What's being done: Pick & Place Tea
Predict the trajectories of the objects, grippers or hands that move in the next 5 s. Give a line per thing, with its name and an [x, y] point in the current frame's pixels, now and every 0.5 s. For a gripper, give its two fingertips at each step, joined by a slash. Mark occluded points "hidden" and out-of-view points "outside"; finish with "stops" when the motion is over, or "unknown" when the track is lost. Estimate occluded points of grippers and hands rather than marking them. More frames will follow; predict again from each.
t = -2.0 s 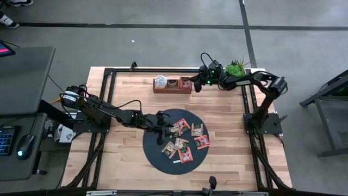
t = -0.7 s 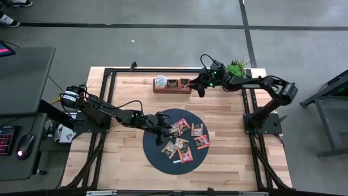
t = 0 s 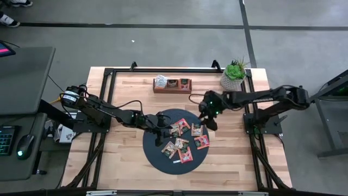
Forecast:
red tea packet: [202, 142] [202, 142] [201, 142] [199, 142] [197, 143] [199, 141] [196, 132] [192, 109] [186, 83] [190, 83] [196, 84]
robot's right gripper: [199, 124]/[198, 119] [201, 139]/[199, 134] [200, 143]/[198, 138] [199, 141]/[197, 135] [198, 140]/[198, 140] [197, 137]/[197, 137] [189, 126]/[189, 126] [181, 101]/[181, 101] [190, 80]/[190, 80] [189, 78]/[189, 78] [185, 74]/[185, 74]

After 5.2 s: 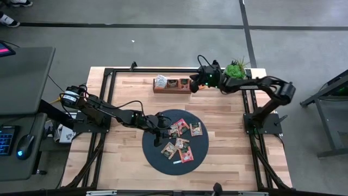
red tea packet: [200, 85] hidden hidden hidden hidden hidden [215, 113] [213, 114] [213, 114] [212, 113] [211, 111]
robot's right gripper: [190, 76]/[190, 76] [199, 79]/[199, 79] [198, 84]/[198, 84] [200, 90]/[200, 90] [205, 108]/[205, 108] [213, 115]/[213, 115] [212, 108]/[212, 108] [214, 117]/[216, 113] [214, 118]/[216, 110] [214, 119]/[217, 113] [214, 117]/[214, 116]

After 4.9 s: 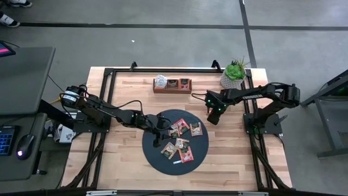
red tea packet: [212, 112] [208, 109] [198, 103] [193, 98] [191, 93] [189, 92] [188, 92] [185, 92] stops
robot's left gripper: [173, 130]/[172, 138] [177, 125]/[177, 132] [181, 107]/[181, 112] [182, 99]/[182, 104] [178, 87]/[175, 93] [183, 87]/[178, 94] [185, 91]/[180, 97] [185, 92]/[180, 98] [185, 94]/[182, 98] [184, 95]/[184, 96] [184, 95]/[184, 95]
robot's right gripper: [214, 117]/[214, 116] [205, 111]/[205, 111] [198, 105]/[198, 105] [184, 100]/[184, 100] [188, 96]/[188, 95] [188, 94]/[187, 94] [186, 95]/[186, 94] [184, 95]/[184, 95] stops

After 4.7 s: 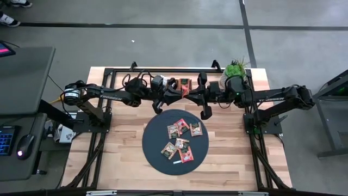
red tea packet: [184, 91] [184, 91] [188, 99] [192, 104] [193, 108] [190, 107] [187, 105] [186, 104] [185, 101] [187, 93] [187, 84]
robot's left gripper: [184, 95]/[184, 96] [184, 96]/[184, 96] [187, 100]/[187, 100] [187, 109]/[187, 109] [187, 107]/[187, 107] [182, 102]/[182, 102] [180, 104]/[180, 104] [180, 103]/[180, 103] [176, 97]/[176, 99] [169, 95]/[168, 100] [168, 99]/[168, 103]
robot's right gripper: [183, 95]/[183, 95] [184, 98]/[183, 93] [195, 97]/[194, 88] [200, 99]/[199, 93] [193, 106]/[192, 100] [187, 108]/[188, 101] [184, 106]/[185, 99] [183, 102]/[183, 102] [185, 99]/[185, 99] [188, 89]/[188, 89] [189, 80]/[189, 80]

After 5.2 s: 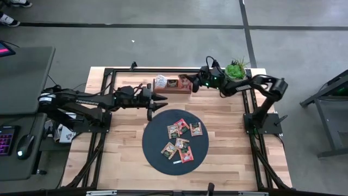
robot's left gripper: [168, 98]/[168, 103] [168, 100]/[168, 105] [168, 100]/[168, 105] [168, 101]/[168, 106] [168, 102]/[168, 106] [167, 105]/[168, 109] stops
robot's right gripper: [186, 77]/[186, 77] [185, 78]/[185, 78] [186, 78]/[187, 78] [185, 80]/[187, 78] [179, 79]/[180, 76] [190, 107]/[190, 104] [196, 125]/[195, 119] [198, 128]/[197, 122] [199, 129]/[198, 122] [199, 125]/[199, 122] [198, 123]/[198, 123]

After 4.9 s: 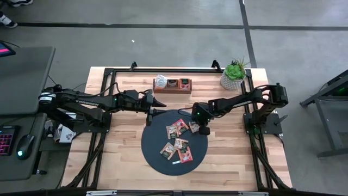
beige tea packet: [195, 126] [190, 121] [179, 99] [172, 85] stops
robot's left gripper: [167, 107]/[167, 111] [167, 107]/[167, 111] [167, 107]/[167, 111] [165, 108]/[165, 112] [154, 100]/[155, 105] [150, 99]/[151, 104] [150, 99]/[151, 104] [150, 100]/[151, 104] [150, 100]/[151, 105] [149, 104]/[149, 109] [149, 105]/[149, 110]
robot's right gripper: [199, 124]/[199, 124] [192, 118]/[192, 118] [182, 95]/[182, 95] [175, 82]/[175, 82] [175, 81]/[175, 81] [176, 80]/[176, 80] [175, 82]/[175, 78] [173, 97]/[173, 91] [176, 123]/[175, 117] [180, 130]/[183, 126] [185, 140]/[190, 137]

